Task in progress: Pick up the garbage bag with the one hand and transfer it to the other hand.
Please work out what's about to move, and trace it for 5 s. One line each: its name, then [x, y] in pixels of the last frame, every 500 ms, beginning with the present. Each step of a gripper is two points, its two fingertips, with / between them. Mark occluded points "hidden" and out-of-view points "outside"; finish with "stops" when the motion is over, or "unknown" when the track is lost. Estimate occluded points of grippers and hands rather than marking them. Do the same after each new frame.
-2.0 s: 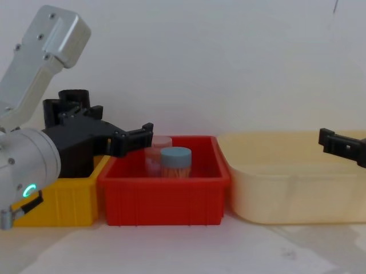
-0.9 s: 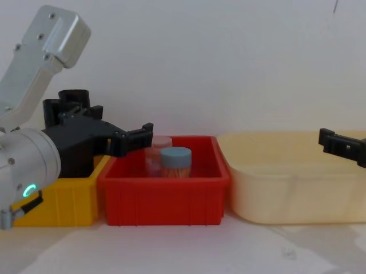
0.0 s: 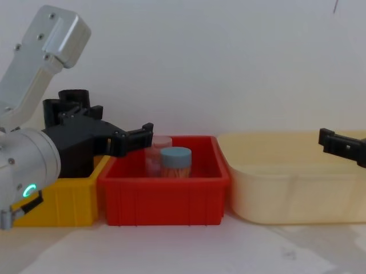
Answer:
left gripper: [150, 135]/[100, 113] [155, 121]/[108, 101] [123, 92]/[88, 83] [76, 85]/[54, 83] [50, 99]/[35, 97] [52, 108]/[39, 107] [69, 109]/[56, 107] [78, 112]/[68, 109] [78, 114]/[70, 111] [77, 116]/[72, 112] [76, 118]/[74, 114]
right gripper: [322, 139]/[365, 131] [293, 131]/[344, 123] [223, 107]/[259, 103] [171, 97]/[193, 94] [149, 100]/[159, 97] [144, 106]/[149, 103] [146, 110]/[149, 107] [146, 113]/[150, 110] [145, 122]/[149, 118] [144, 130]/[148, 127] [143, 139]/[146, 135]

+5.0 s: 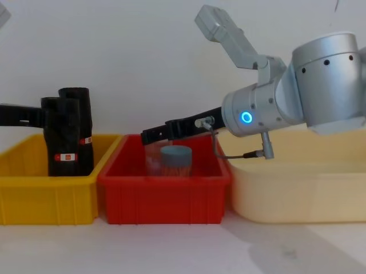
black garbage bag roll: [63, 147] [63, 147] [63, 147] [63, 147] [63, 145] [63, 141] [79, 106] [99, 62] [133, 41] [177, 39] [203, 39]
toothpick jar with blue lid: [176, 172] [176, 172] [176, 172] [175, 172] [175, 171] [174, 169] [187, 131] [202, 84] [245, 68] [299, 85] [316, 136]
left gripper: [76, 118]/[74, 114] [76, 118]/[74, 114] [76, 118]/[74, 114] [76, 118]/[74, 114] [77, 116]/[75, 111] [77, 113]/[75, 108] [92, 74]/[90, 72] [111, 27]/[109, 28] [144, 5]/[142, 8] [185, 3]/[182, 6] [211, 2]/[207, 5]
right gripper: [143, 139]/[146, 135] [149, 144]/[153, 140] [152, 152]/[157, 148] [156, 154]/[159, 150] [156, 153]/[159, 149] [156, 151]/[159, 147] [171, 109]/[175, 105] [190, 57]/[196, 53] [235, 40]/[241, 36] [289, 58]/[294, 55] [316, 68]/[323, 66]

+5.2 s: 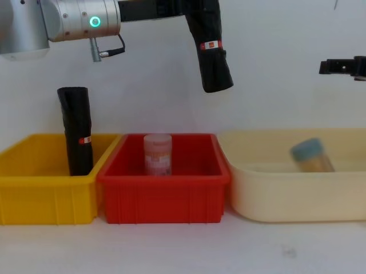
toothpick jar with blue lid: [315, 163] [288, 168] stops
right gripper: [321, 68]/[330, 65] [315, 67]/[325, 64] [280, 55]/[309, 56] [224, 50]/[267, 42] [201, 56]/[244, 44] [199, 56]/[232, 46] [195, 57]/[223, 47] [190, 59]/[214, 48] [185, 60]/[207, 50] [189, 59]/[203, 52] [191, 59]/[201, 54]

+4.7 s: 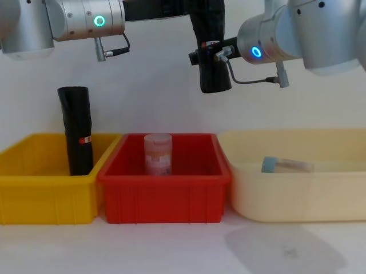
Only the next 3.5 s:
black garbage bag roll: [210, 39] [210, 42] [219, 36] [258, 31] [317, 35] [345, 72] [355, 127] [363, 171]
right gripper: [191, 59]/[201, 54] [190, 59]/[200, 54] [199, 53]/[209, 49] [238, 49]/[248, 45] [295, 52]/[306, 48] [321, 57]/[332, 53] [327, 59]/[337, 56] [332, 62]/[342, 59]

